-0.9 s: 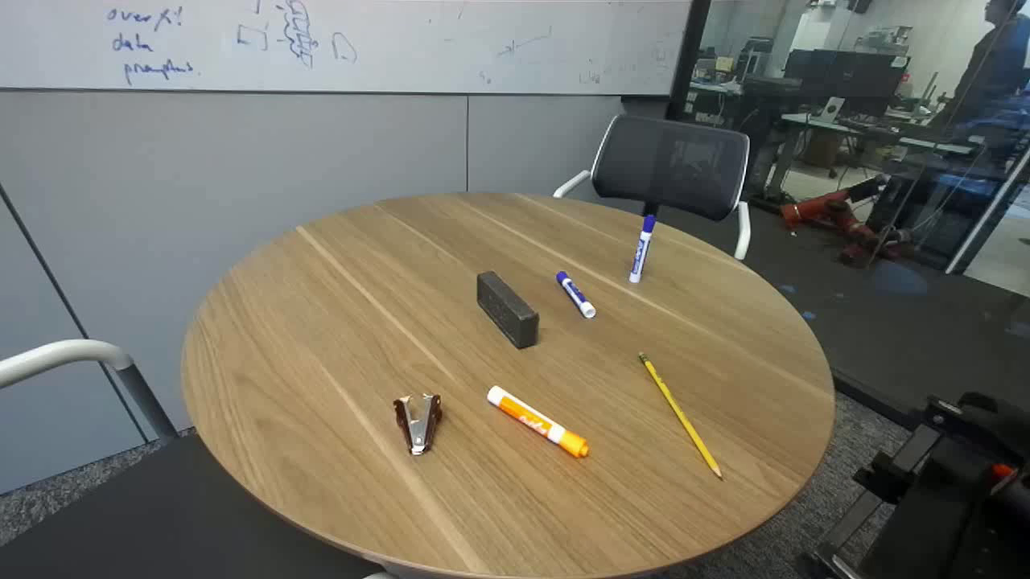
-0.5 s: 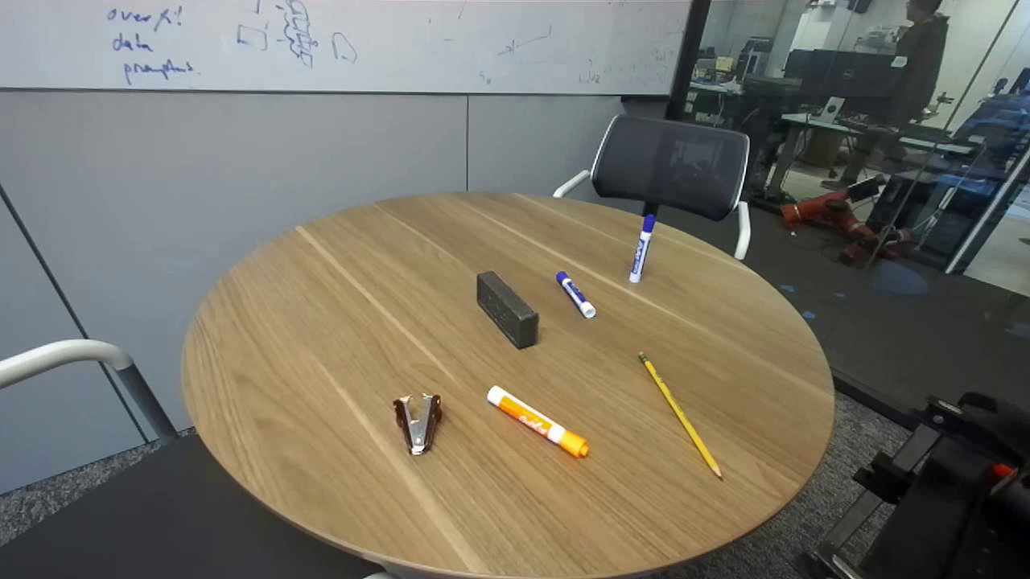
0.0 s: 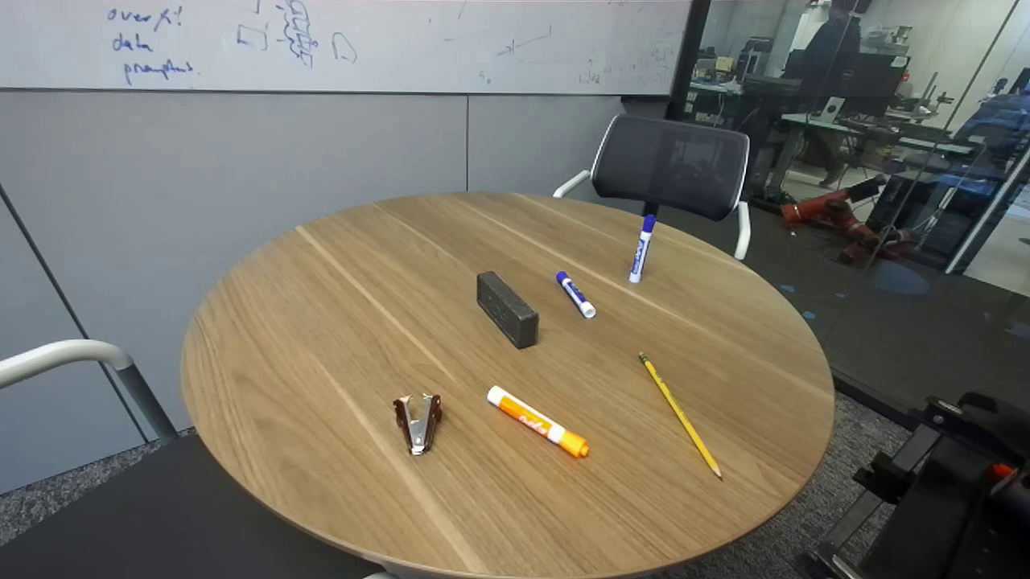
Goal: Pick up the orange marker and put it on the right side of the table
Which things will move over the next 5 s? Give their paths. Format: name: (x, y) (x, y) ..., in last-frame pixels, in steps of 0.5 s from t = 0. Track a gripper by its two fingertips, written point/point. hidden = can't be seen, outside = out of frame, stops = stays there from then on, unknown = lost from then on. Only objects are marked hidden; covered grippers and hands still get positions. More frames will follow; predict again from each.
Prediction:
orange marker: (539, 421) (539, 421) (539, 421) (539, 421) (539, 421) (539, 421) (539, 421) (527, 432) (560, 328) (693, 232) (714, 274)
gripper: outside outside (858, 119)/(764, 158) (668, 267)/(578, 296) (599, 359)/(515, 386) (569, 396)/(490, 424) (553, 407)/(493, 428) (523, 409)/(504, 416) (556, 311)/(539, 314) (698, 223)/(684, 223) (741, 270)/(729, 269)

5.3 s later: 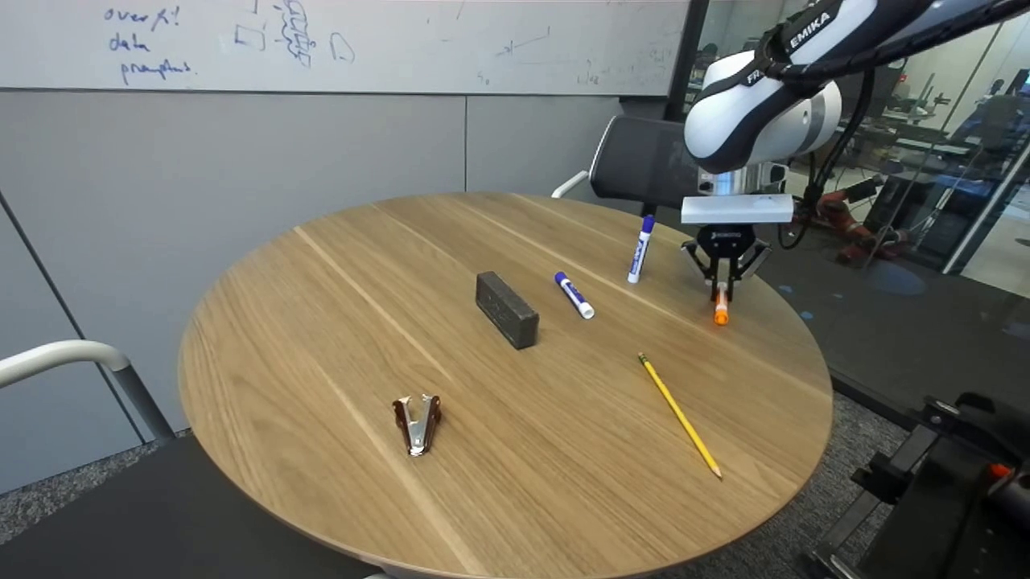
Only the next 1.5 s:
gripper: (730, 298)/(719, 298) (735, 297)/(705, 298) (739, 266)/(682, 268) (789, 211)/(726, 219)

